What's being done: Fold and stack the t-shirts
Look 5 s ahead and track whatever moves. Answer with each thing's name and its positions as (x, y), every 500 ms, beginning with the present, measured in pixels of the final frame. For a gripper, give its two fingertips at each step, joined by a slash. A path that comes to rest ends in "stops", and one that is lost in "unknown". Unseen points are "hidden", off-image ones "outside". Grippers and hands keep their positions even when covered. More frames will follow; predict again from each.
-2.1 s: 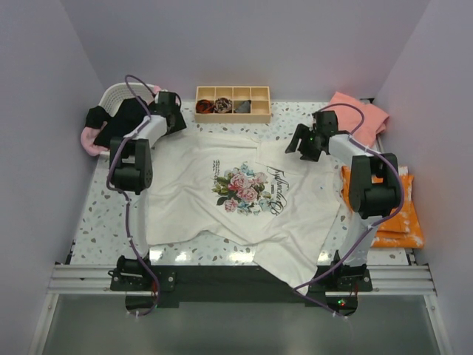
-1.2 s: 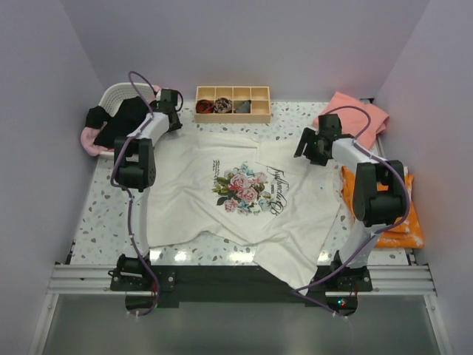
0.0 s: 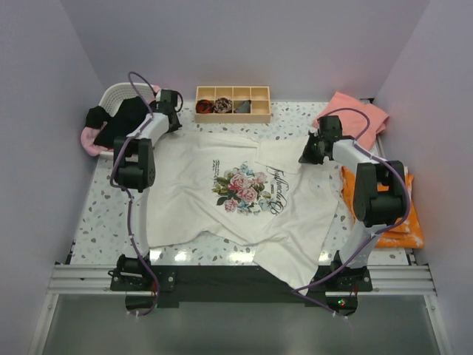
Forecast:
robot's left gripper: (171, 130)/(171, 130) (170, 133)/(170, 133) (169, 133)/(169, 133) (163, 140)/(163, 140) (163, 157)/(163, 157) (166, 167)/(166, 167) (161, 173)/(168, 171) (163, 158)/(171, 155) (178, 158)/(184, 156) (177, 170)/(184, 168) (168, 179)/(175, 177)
robot's right gripper: (301, 160)/(301, 161) (308, 151)/(308, 151) (314, 153)/(314, 153) (323, 160)/(323, 160) (329, 165)/(329, 165) (325, 186)/(325, 186) (323, 189)/(332, 191) (320, 171)/(331, 174) (314, 169)/(324, 172) (312, 172)/(322, 174) (311, 177)/(320, 179)

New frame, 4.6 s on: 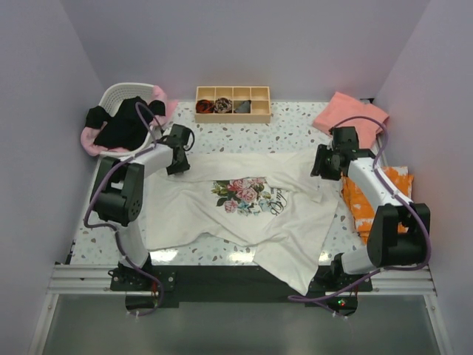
robot's left gripper: (175, 172)/(181, 170) (165, 179)/(172, 177) (158, 184)/(165, 181) (174, 163)/(181, 160) (175, 162)/(182, 160) (179, 157)/(186, 155) (190, 157)/(197, 155) (188, 161)/(196, 159) (188, 162)/(195, 160) (188, 163)/(195, 162) (189, 166)/(196, 165)
robot's right gripper: (312, 174)/(322, 177) (310, 178)/(320, 181) (309, 181)/(319, 184) (301, 164)/(310, 167) (299, 149)/(310, 153) (289, 135)/(304, 136) (269, 174)/(282, 168) (272, 179)/(285, 172) (274, 176)/(285, 169) (278, 171)/(280, 170) (276, 168)/(278, 167)

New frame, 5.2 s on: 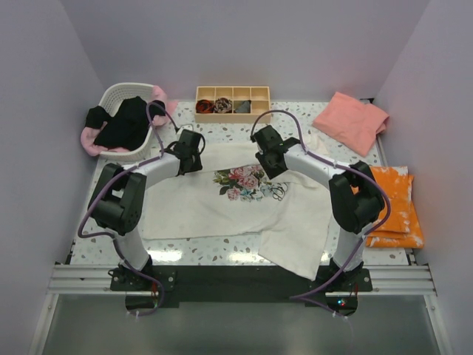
white floral t-shirt: (243, 197) (243, 197) (244, 194) (246, 183) stops
robot's left gripper: (189, 167)/(197, 166) (188, 166)/(195, 165) (181, 157)/(188, 155) (187, 140)/(194, 138) (176, 151)/(192, 146) (150, 199)/(167, 191) (146, 218)/(162, 206) (145, 217)/(157, 205) (154, 212)/(154, 212) (156, 210)/(156, 210) (156, 207)/(156, 207)
robot's right gripper: (273, 175)/(279, 172) (280, 167)/(293, 163) (288, 156)/(300, 157) (290, 145)/(303, 147) (302, 150)/(318, 154) (296, 211)/(312, 218) (309, 235)/(325, 244) (305, 239)/(321, 248) (305, 240)/(318, 249) (307, 242)/(325, 249) (306, 251)/(316, 256)

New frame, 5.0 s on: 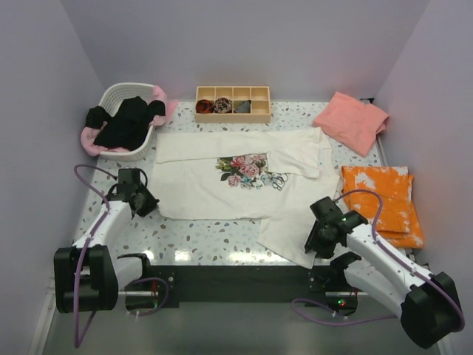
white floral t-shirt: (246, 183) (247, 183) (246, 178) (245, 174) (245, 169) (245, 166) (244, 163) stops
robot's left gripper: (156, 207)/(156, 207) (156, 207)/(156, 207) (154, 203)/(154, 203) (154, 204)/(154, 204) (154, 191)/(154, 191) (156, 186)/(156, 186) (155, 173)/(155, 173) (144, 175)/(154, 165) (171, 163)/(178, 157) (184, 169)/(190, 164) (179, 170)/(186, 166)
robot's right gripper: (306, 252)/(315, 256) (308, 246)/(308, 246) (313, 213)/(313, 213) (320, 194)/(321, 194) (324, 182)/(325, 182) (318, 165)/(318, 165) (313, 154)/(313, 154) (310, 146)/(324, 151) (302, 157)/(313, 161) (285, 176)/(294, 181) (282, 177)/(291, 183)

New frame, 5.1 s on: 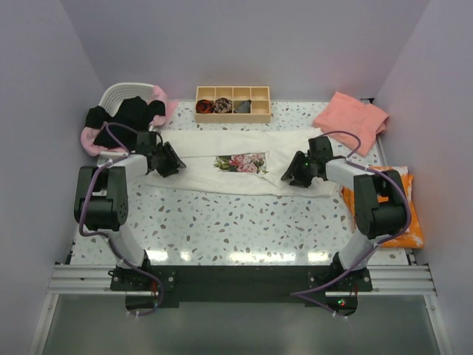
robot's left gripper: (178, 171)/(185, 166) (177, 171)/(184, 167) (177, 171)/(184, 167) (176, 171)/(183, 167) (177, 171)/(184, 167) (177, 172)/(184, 167) (176, 172)/(183, 168) (155, 171)/(164, 165) (162, 174)/(171, 169) (174, 158)/(182, 153) (181, 160)/(188, 156)
robot's right gripper: (282, 178)/(290, 183) (286, 176)/(286, 176) (274, 145)/(280, 148) (284, 139)/(301, 144) (284, 162)/(300, 166) (283, 163)/(298, 167) (283, 149)/(298, 153) (291, 136)/(308, 140) (287, 150)/(303, 155) (282, 153)/(297, 157) (283, 158)/(299, 163)

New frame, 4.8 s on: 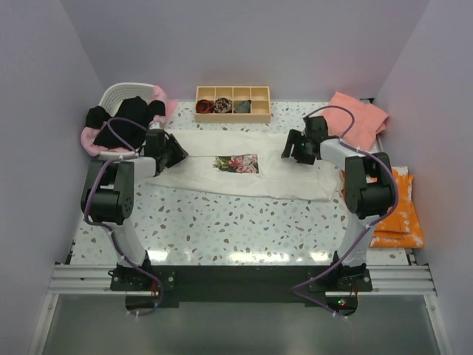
white floral t-shirt: (243, 163) (247, 174) (246, 181) (237, 188) (235, 189) (236, 192) (241, 201) (245, 208) stops
robot's left gripper: (180, 158)/(187, 154) (187, 188)/(194, 184) (191, 227)/(199, 223) (188, 194)/(199, 190) (199, 174)/(209, 172) (203, 189)/(211, 188) (221, 216)/(229, 216) (240, 224)/(247, 225) (236, 159)/(246, 159) (259, 157)/(266, 158) (255, 156)/(262, 158)
robot's right gripper: (282, 156)/(297, 161) (284, 157)/(300, 161) (269, 140)/(284, 143) (257, 154)/(274, 153) (272, 152)/(292, 152) (271, 175)/(290, 177) (265, 158)/(284, 159) (253, 147)/(271, 147) (276, 133)/(297, 133) (287, 157)/(309, 158) (264, 197)/(283, 197)

